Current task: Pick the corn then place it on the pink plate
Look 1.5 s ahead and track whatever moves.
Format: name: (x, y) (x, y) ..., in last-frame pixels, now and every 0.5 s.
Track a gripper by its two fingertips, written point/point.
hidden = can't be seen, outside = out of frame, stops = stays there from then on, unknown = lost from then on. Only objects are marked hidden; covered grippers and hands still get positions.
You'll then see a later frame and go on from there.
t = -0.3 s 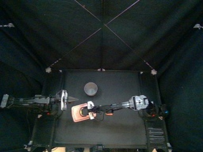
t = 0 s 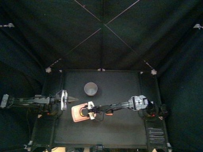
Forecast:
right gripper: (82, 110)/(84, 116) (85, 107)/(87, 115) (96, 98)/(96, 107) (109, 96)/(109, 104)

